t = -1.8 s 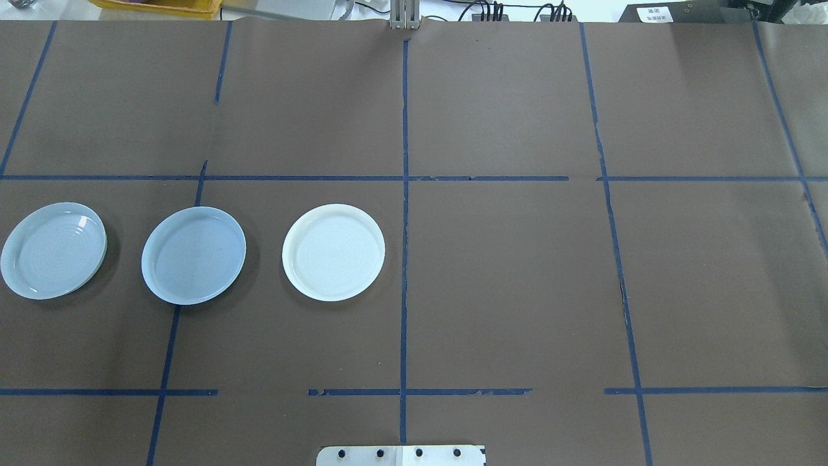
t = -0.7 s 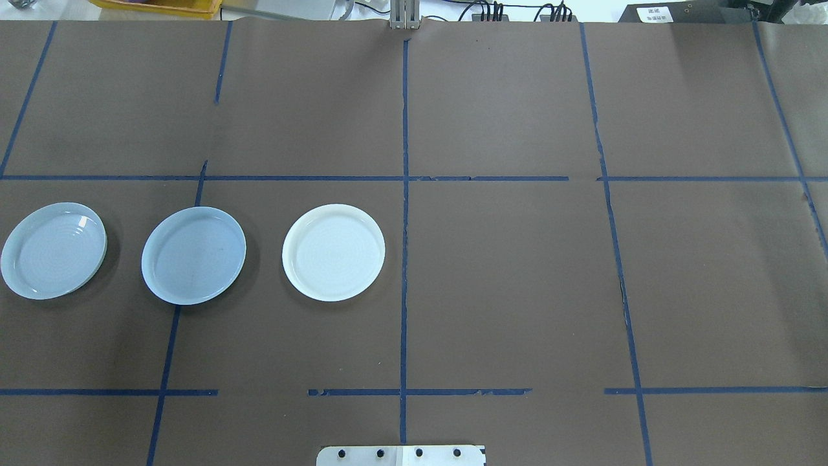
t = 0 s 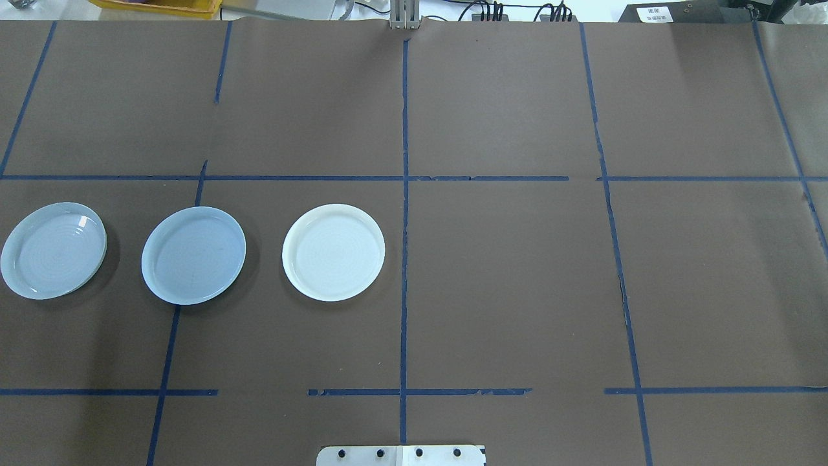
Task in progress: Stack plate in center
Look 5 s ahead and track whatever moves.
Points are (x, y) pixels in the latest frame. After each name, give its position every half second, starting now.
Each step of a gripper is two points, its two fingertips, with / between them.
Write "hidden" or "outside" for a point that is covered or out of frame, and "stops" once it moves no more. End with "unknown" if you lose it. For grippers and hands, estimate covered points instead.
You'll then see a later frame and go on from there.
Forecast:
light blue plate: (53, 250) (53, 250) (53, 250) (53, 250) (53, 250) (51, 251) (51, 260) (50, 258) (57, 240) (137, 234) (180, 241)
black robot gripper: outside outside outside (20, 243)/(0, 259) (21, 248)/(1, 260) (16, 250)/(7, 256) (12, 257)/(8, 261) (8, 253)/(5, 257) (15, 239)/(12, 242) (93, 238)/(89, 241) (137, 246)/(132, 250)

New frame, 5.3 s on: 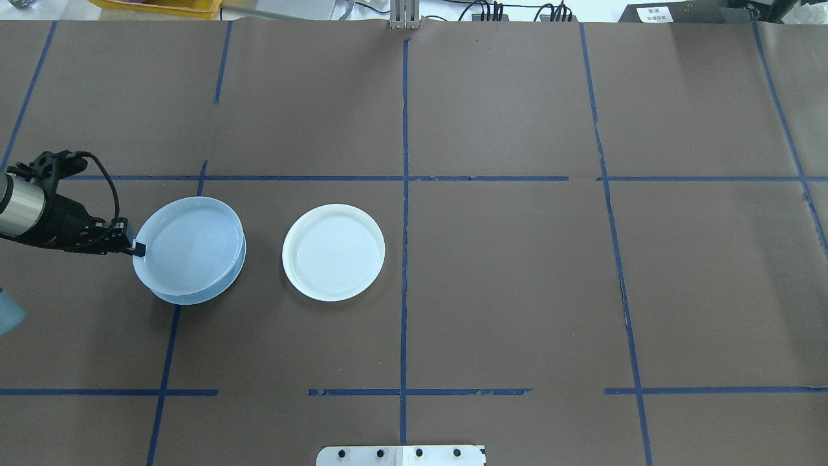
white plate: (334, 252) (334, 252) (334, 252) (334, 252) (334, 252) (334, 252) (334, 252) (334, 252) (340, 254) (330, 234) (297, 224)
black robot gripper: (145, 250)/(140, 254) (154, 246)/(131, 255) (170, 234)/(129, 247) (257, 218)/(206, 229) (292, 234)/(246, 244) (301, 252)/(263, 260) (299, 260)/(278, 264) (299, 260)/(284, 265) (294, 258)/(289, 262) (281, 238)/(277, 241) (246, 225)/(242, 229)

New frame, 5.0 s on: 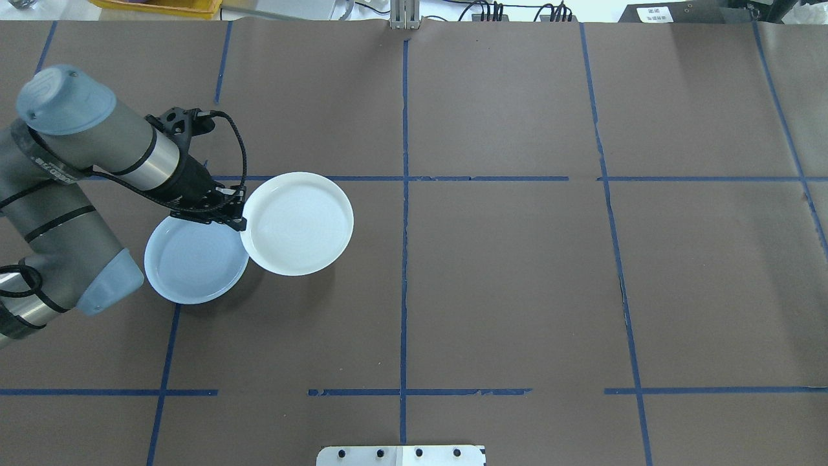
white plate: (296, 224) (215, 234) (183, 246) (193, 254) stops
black robot gripper: (246, 225)/(242, 229) (166, 228)/(162, 231) (134, 238)/(130, 242) (133, 243)/(129, 248) (130, 218)/(126, 224) (66, 172)/(62, 179) outside outside outside outside outside

